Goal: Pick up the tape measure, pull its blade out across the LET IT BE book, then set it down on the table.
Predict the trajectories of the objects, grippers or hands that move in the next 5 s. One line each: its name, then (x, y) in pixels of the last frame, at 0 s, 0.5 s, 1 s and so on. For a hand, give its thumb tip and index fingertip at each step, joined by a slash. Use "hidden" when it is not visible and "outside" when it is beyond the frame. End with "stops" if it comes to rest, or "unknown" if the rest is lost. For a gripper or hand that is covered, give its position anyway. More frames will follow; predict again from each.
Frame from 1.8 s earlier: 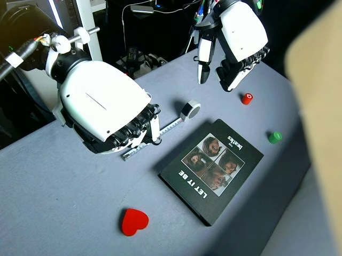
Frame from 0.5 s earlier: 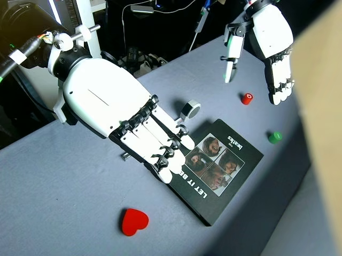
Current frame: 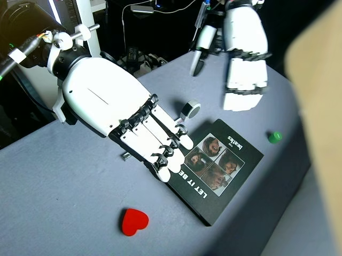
silver tape measure: (190, 110) (190, 110) (190, 110) (190, 110) (190, 110) (190, 110) (190, 110) (190, 110) (189, 105) (191, 100) (215, 98)
left robot hand: (143, 131)/(190, 147) (143, 131)/(191, 147) (142, 131)/(187, 146) (142, 131)/(184, 146) (142, 131)/(185, 145) (142, 131)/(184, 146) (142, 131)/(184, 145) (142, 131)/(184, 145) (142, 131)/(183, 146) (147, 125)/(190, 141) (168, 107)/(215, 125)
right robot hand: (193, 75)/(227, 108) (175, 81)/(197, 113) (176, 84)/(198, 114) (177, 88)/(200, 115) (177, 92)/(200, 119) (177, 95)/(198, 121) (176, 98)/(196, 123) (178, 101)/(196, 126) (182, 111)/(189, 116) (183, 105)/(189, 112) (207, 96)/(215, 115)

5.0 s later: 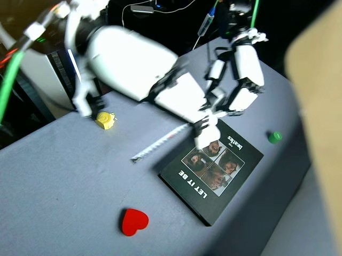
silver tape measure: (215, 98) (237, 99) (249, 100) (250, 101) (248, 102) stops
left robot hand: (168, 107)/(215, 125) (186, 114)/(234, 133) (200, 126)/(249, 150) (204, 140)/(245, 156) (204, 149)/(239, 157) (203, 152)/(236, 159) (201, 150)/(233, 158) (199, 149)/(229, 156) (196, 150)/(226, 156) stops
right robot hand: (207, 96)/(215, 115) (227, 97)/(236, 115) (237, 97)/(249, 115) (238, 99)/(251, 116) (236, 101)/(249, 117) stops

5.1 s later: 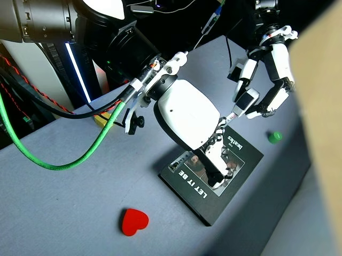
left robot hand: (196, 149)/(226, 156) (196, 149)/(226, 156) (196, 149)/(225, 156) (196, 149)/(224, 156) (193, 150)/(220, 157) (193, 150)/(219, 157) (189, 151)/(198, 155) (186, 152)/(190, 156) (182, 156)/(184, 159) (175, 163)/(177, 167) (169, 170)/(172, 174)

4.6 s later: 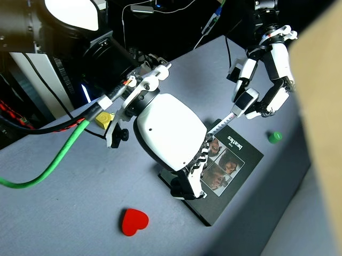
silver tape measure: (245, 101) (245, 101) (245, 101) (245, 101) (245, 101) (245, 101) (245, 102) (244, 102) (243, 105) (245, 112) (252, 118)
left robot hand: (173, 165)/(176, 169) (169, 171)/(171, 175) (164, 178)/(167, 182) (159, 187)/(162, 190) (154, 195)/(157, 199) (151, 202)/(160, 208) (155, 202)/(195, 221) (162, 179)/(204, 207) (175, 147)/(213, 179) (178, 132)/(214, 159) (182, 128)/(218, 154)
right robot hand: (234, 101)/(246, 116) (233, 101)/(246, 117) (232, 101)/(246, 117) (233, 101)/(246, 117) (233, 101)/(246, 117) (233, 101)/(246, 117) (234, 102)/(247, 117) (233, 101)/(246, 116) (234, 103)/(244, 119) (236, 109)/(246, 125) (242, 115)/(252, 130)

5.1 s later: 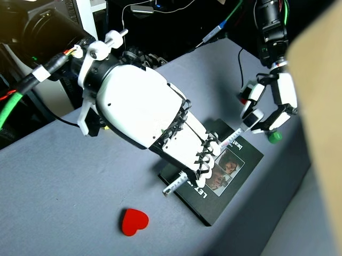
silver tape measure: (252, 120) (251, 120) (250, 119) (250, 119) (252, 116) (242, 103) (224, 93) (215, 96) (220, 98) (220, 100) (219, 102)
left robot hand: (182, 128)/(218, 154) (183, 127)/(219, 153) (183, 127)/(219, 153) (183, 127)/(219, 153) (183, 127)/(219, 153) (182, 128)/(218, 153) (181, 129)/(216, 154) (179, 129)/(214, 153) (180, 129)/(214, 153) (180, 133)/(195, 154) (180, 138)/(176, 155)
right robot hand: (242, 117)/(253, 132) (241, 117)/(251, 131) (240, 117)/(250, 131) (240, 117)/(250, 130) (243, 113)/(253, 127) (233, 100)/(242, 115) (216, 91)/(224, 104) (208, 93)/(215, 106) (214, 97)/(222, 109) (233, 103)/(243, 109) (252, 109)/(264, 108)

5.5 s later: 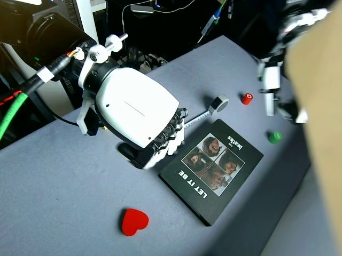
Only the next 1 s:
left robot hand: (180, 142)/(160, 156) (180, 136)/(157, 148) (178, 137)/(156, 149)
right robot hand: (270, 115)/(282, 108) (213, 114)/(224, 99) (221, 118)/(227, 100)

